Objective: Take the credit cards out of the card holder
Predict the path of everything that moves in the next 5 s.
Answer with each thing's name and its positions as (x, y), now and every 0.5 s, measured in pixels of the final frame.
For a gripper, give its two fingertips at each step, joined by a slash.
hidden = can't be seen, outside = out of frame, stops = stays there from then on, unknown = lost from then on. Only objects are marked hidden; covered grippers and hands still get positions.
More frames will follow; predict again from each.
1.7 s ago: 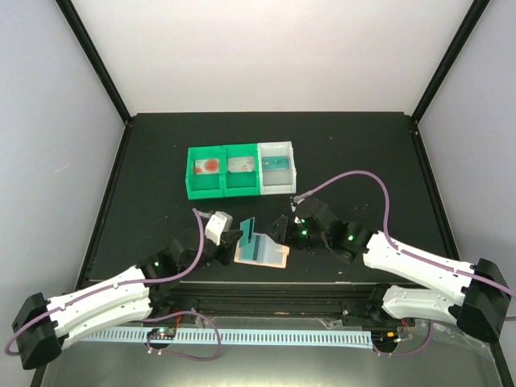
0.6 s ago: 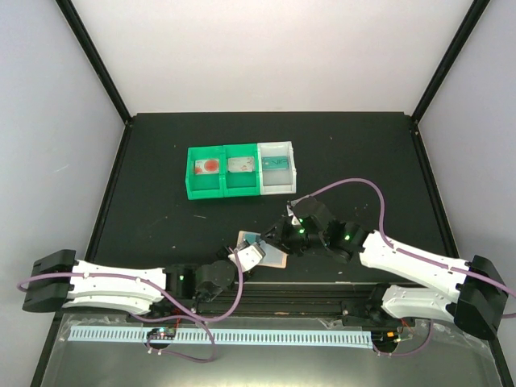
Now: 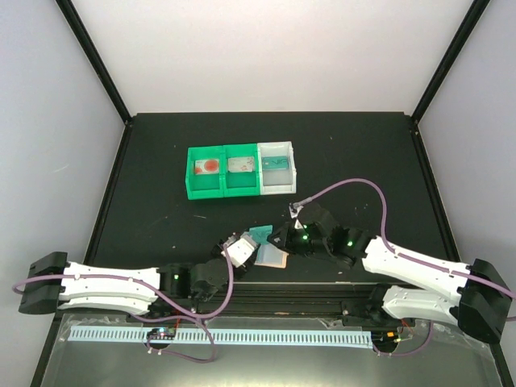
teal VIP credit card: (261, 235) (267, 218) (272, 202) (273, 179) (274, 161) (272, 164) (272, 163) (273, 161) (274, 160) (276, 162) (277, 164)
robot's left gripper: (244, 230)/(259, 244) (226, 214)/(252, 230) (231, 220)/(251, 229) (229, 226)/(249, 230) (222, 226)/(244, 231) (219, 227)/(242, 231) (218, 227)/(241, 232) (218, 228)/(241, 232) (218, 227)/(241, 232) (219, 231)/(242, 235) (221, 238)/(245, 242)
robot's right gripper: (269, 238)/(269, 238) (275, 231)/(275, 231) (282, 207)/(282, 207) (290, 173)/(290, 173) (281, 163)/(281, 163) (279, 168)/(279, 168) (277, 165)/(278, 165) (278, 162)/(278, 162) (277, 159)/(280, 160) (277, 156)/(286, 158) (285, 160)/(295, 163)

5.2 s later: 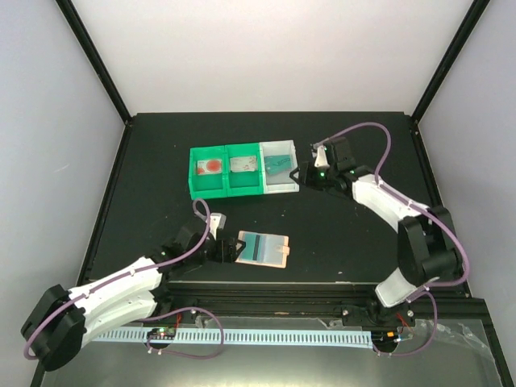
robot's left gripper: (224, 241)/(245, 244) (234, 246)/(250, 248) (240, 252)/(252, 252) (237, 249)/(247, 250) (237, 250)/(243, 250) (240, 257)/(242, 257) (241, 252)/(242, 252) (240, 255)/(241, 255) (240, 254)/(240, 254) (239, 254)/(240, 254) (236, 252)/(237, 252)
robot's right gripper: (291, 175)/(301, 178) (293, 214)/(302, 215) (283, 239)/(292, 239) (274, 240)/(282, 239) (266, 239)/(272, 239) (258, 249)/(264, 248) (257, 249)/(263, 249) stops

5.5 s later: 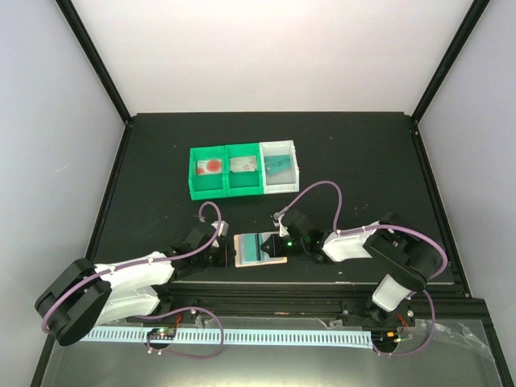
teal VIP credit card: (252, 248) (253, 248) (256, 249) (257, 249) (258, 248) (262, 245) (270, 237) (268, 227) (269, 221) stops
robot's left gripper: (234, 253)/(235, 253) (238, 246)/(240, 246) (246, 245)/(248, 246) (247, 247)/(247, 247) (248, 246)/(249, 246) (247, 245)/(247, 245) (242, 238)/(247, 239) (252, 229)/(258, 235) (257, 228)/(264, 242) (263, 228)/(269, 242) (263, 231)/(263, 232)
robot's right gripper: (262, 247)/(262, 247) (262, 247)/(262, 247) (265, 248)/(265, 248) (263, 248)/(266, 248) (263, 248)/(264, 248) (268, 244)/(268, 244) (275, 239)/(275, 239) (273, 225)/(273, 225) (274, 222)/(274, 222) (274, 224)/(274, 224) (275, 224)/(278, 226)

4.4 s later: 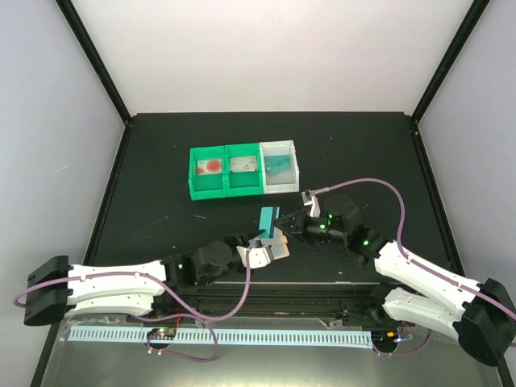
teal VIP credit card: (269, 222) (272, 223) (264, 218) (255, 212) (259, 218) (265, 222) (268, 221) (273, 193) (276, 171) (276, 159) (273, 160)
robot's left gripper: (263, 230)/(269, 245) (264, 232)/(264, 233) (258, 231)/(258, 232) (244, 219)/(245, 219) (251, 227)/(252, 227) (256, 230)/(256, 230) (251, 228)/(258, 231) (237, 231)/(257, 235) (227, 236)/(252, 241) (229, 236)/(253, 243) (230, 231)/(254, 238)
robot's right gripper: (274, 223)/(274, 223) (276, 225)/(276, 225) (277, 225)/(284, 227) (279, 232)/(285, 231) (278, 227)/(281, 225) (279, 229)/(280, 229) (282, 229)/(282, 229) (285, 201)/(285, 201) (291, 166)/(291, 166) (285, 162)/(285, 162) (278, 160)/(278, 160)

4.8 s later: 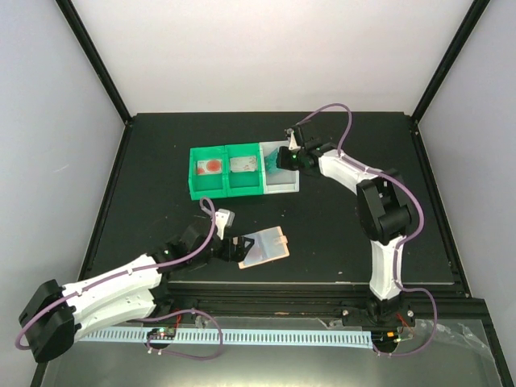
robot's left gripper: (229, 234)/(253, 241) (230, 228)/(255, 235) (230, 231)/(255, 236) (226, 233)/(250, 236) (224, 236)/(248, 239) (227, 238)/(250, 240) (227, 239)/(249, 241) (227, 241)/(249, 242) (226, 244)/(246, 242) (228, 249)/(247, 247) (237, 254)/(252, 250)
robot's right gripper: (279, 161)/(279, 161) (279, 159)/(281, 160) (280, 156)/(287, 158) (286, 160)/(296, 162) (291, 190)/(299, 191) (282, 223)/(288, 223) (276, 235)/(283, 234) (274, 240)/(280, 239) (276, 246)/(282, 245) (273, 240)/(279, 240) (268, 242)/(274, 241)

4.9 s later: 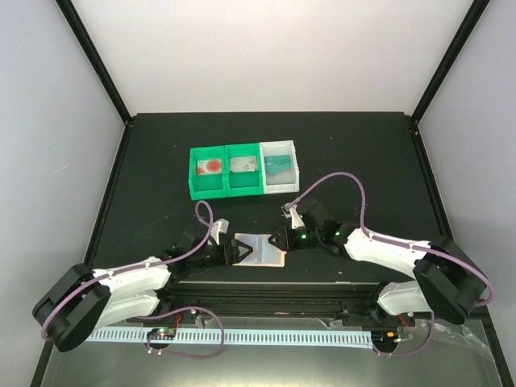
robot's left gripper: (236, 253)/(252, 250) (239, 251)/(252, 247) (236, 250)/(249, 246) (236, 253)/(250, 249) (238, 253)/(253, 248) (243, 251)/(251, 248) (245, 251)/(252, 249) (245, 250)/(252, 249) (246, 254)/(252, 253) (249, 250)/(249, 250) (243, 247)/(244, 247)
robot's right gripper: (269, 241)/(275, 240) (259, 254)/(264, 253) (256, 254)/(260, 254) (258, 255)/(259, 254) (258, 255)/(259, 254) (258, 255)/(259, 254) (257, 255)/(259, 254) (258, 255)/(259, 255) (258, 255)/(259, 255) (258, 248)/(266, 247) (273, 245)/(284, 243)

